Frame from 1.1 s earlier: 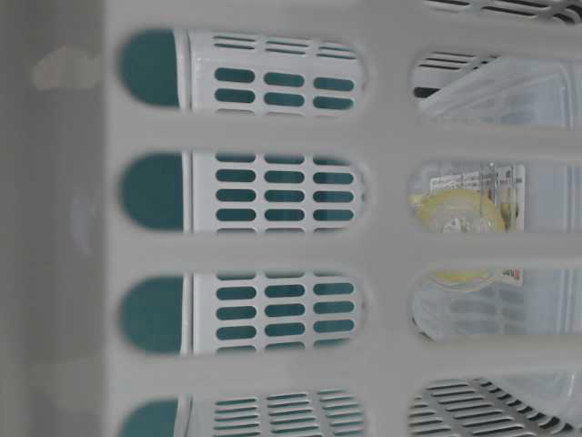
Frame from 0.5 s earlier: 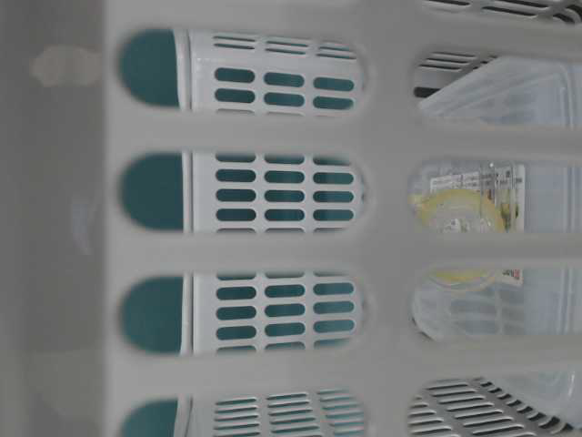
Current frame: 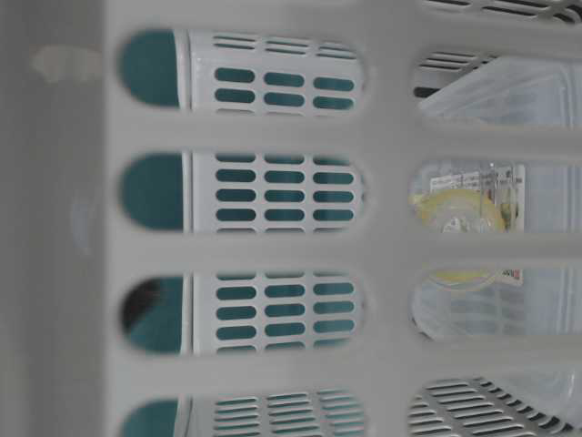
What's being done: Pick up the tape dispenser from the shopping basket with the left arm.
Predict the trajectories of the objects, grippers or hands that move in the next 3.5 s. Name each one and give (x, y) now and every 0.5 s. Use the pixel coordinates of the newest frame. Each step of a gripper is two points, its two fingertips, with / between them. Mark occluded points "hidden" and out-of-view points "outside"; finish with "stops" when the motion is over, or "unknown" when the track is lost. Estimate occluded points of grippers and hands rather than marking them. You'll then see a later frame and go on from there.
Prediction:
clear tape dispenser with yellow tape: (462, 228) (462, 228) (462, 228) (336, 228) (210, 228) (109, 227) (110, 227) (115, 226)
black robot gripper: (160, 249)/(162, 285) (343, 228)/(343, 264) (491, 226)/(483, 257) (357, 228)/(350, 256) (222, 230)/(215, 255) (114, 232)/(107, 255) (115, 231)/(108, 254) (119, 231)/(113, 254)

